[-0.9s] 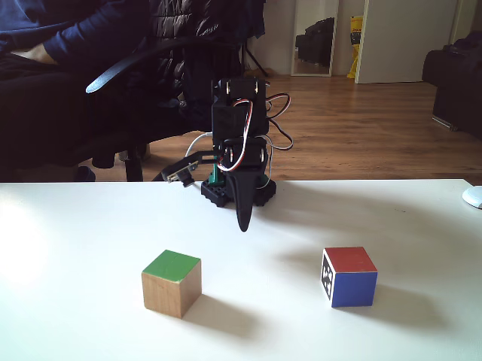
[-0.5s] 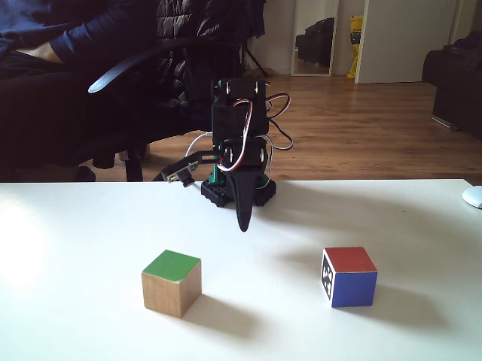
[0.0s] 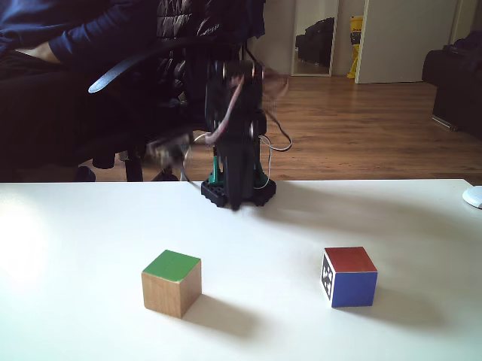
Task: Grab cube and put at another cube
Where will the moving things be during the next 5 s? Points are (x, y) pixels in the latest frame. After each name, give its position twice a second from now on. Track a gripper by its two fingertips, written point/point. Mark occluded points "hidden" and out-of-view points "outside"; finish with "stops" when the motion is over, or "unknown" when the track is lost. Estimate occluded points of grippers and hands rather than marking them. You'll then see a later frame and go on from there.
wooden cube with green top: (172, 283) (172, 283) (172, 283) (172, 283) (171, 281) (180, 264) (269, 224) (313, 212) (328, 220) (343, 228) (349, 234)
black robot gripper: (236, 210)/(236, 204) (207, 237)/(219, 222) (179, 265)/(202, 240) (156, 292)/(188, 259) (155, 309)/(185, 276) (172, 286)/(191, 259) (273, 241)/(271, 221) (322, 229)/(311, 210) (337, 238)/(324, 218) (351, 247)/(337, 225) (357, 254)/(343, 231)

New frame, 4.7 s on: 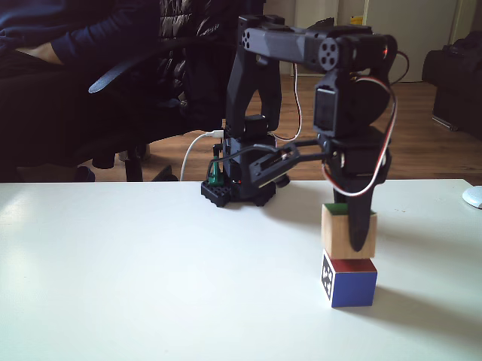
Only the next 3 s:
wooden cube with green top: (349, 231) (349, 236) (349, 241) stops
black robot gripper: (357, 250)/(343, 228) (357, 256)/(343, 234) (358, 262)/(343, 239) (361, 194)/(339, 186) (306, 140)/(290, 152) (229, 218)/(230, 212) (227, 228)/(228, 222)

